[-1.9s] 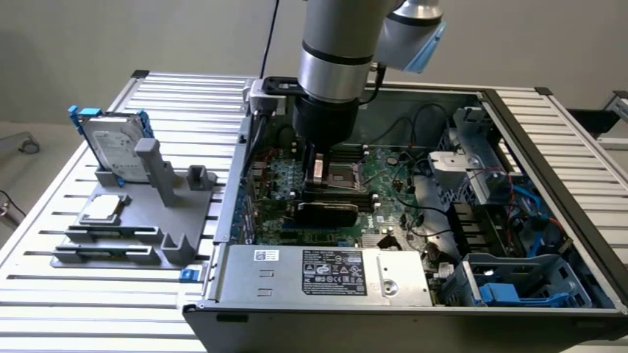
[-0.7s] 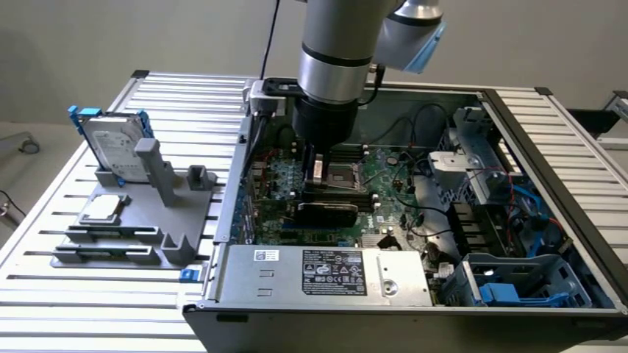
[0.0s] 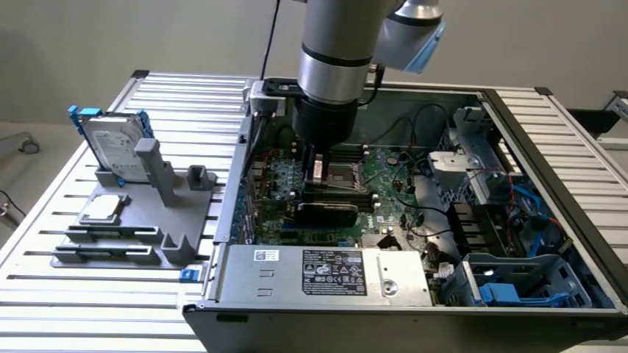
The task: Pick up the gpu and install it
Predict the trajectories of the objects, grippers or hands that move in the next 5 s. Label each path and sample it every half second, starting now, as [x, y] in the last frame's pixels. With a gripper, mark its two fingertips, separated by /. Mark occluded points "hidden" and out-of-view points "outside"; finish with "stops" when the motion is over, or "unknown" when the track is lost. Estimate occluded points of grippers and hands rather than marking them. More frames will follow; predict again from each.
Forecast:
gripper: [308, 198]/[308, 198] [308, 199]/[308, 199] [308, 200]/[308, 200] [307, 195]/[307, 195] [304, 193]/[304, 193] [295, 191]/[295, 192] [286, 190]/[286, 191] [276, 191]/[276, 192] [266, 193]/[266, 193] [260, 190]/[260, 190] [258, 182]/[258, 183]

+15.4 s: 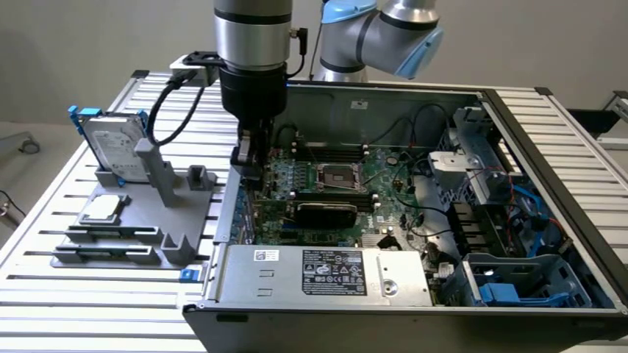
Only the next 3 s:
gripper: [256, 188]/[256, 188] [256, 187]/[256, 187] [257, 184]/[256, 184] [262, 183]/[262, 184] [268, 183]/[268, 183] [273, 182]/[273, 182] [279, 180]/[279, 180]

